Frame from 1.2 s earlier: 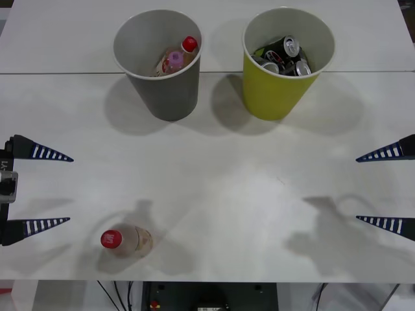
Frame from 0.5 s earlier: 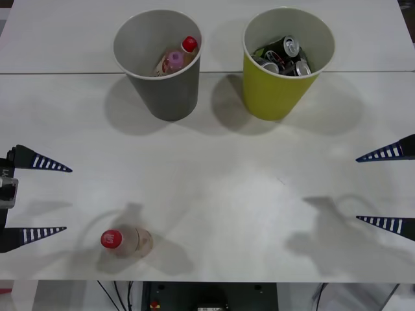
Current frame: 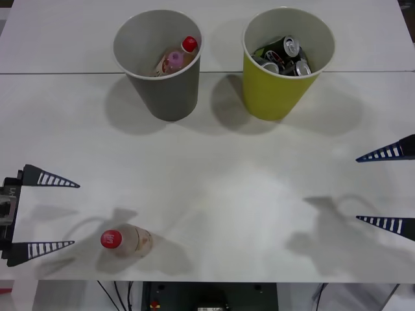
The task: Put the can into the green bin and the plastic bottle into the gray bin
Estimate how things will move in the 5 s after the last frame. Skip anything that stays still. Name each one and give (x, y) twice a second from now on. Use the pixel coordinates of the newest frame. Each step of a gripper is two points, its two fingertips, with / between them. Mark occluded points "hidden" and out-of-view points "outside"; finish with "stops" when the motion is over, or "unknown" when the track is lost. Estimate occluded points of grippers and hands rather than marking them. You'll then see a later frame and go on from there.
clear plastic bottle with red cap: (128, 241) (128, 241) (128, 241) (128, 241) (128, 241) (128, 236) (129, 230) (108, 204) (79, 171) (52, 137) (67, 88)
robot's left gripper: (71, 241)/(76, 190) (84, 257)/(87, 206) (101, 269)/(103, 217) (120, 268)/(120, 218) (142, 264)/(139, 215) (145, 248)/(143, 220) (146, 236)/(145, 226) (127, 218)/(126, 208) (90, 191)/(90, 183) (69, 142)/(66, 137) (76, 89)/(70, 84)

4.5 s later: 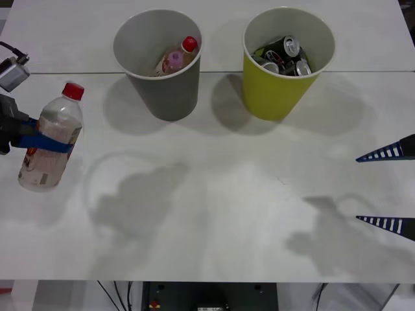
clear plastic bottle with red cap: (51, 141) (66, 92) (81, 42) (101, 2) (132, 2) (140, 34) (140, 57) stops
robot's left gripper: (69, 146)/(66, 141) (75, 92)/(70, 87) (86, 37)/(79, 31) outside outside (166, 1)/outside (128, 18)/outside (74, 66)/(56, 33) (41, 136)/(35, 89) (36, 193)/(40, 141) (40, 220)/(47, 167)

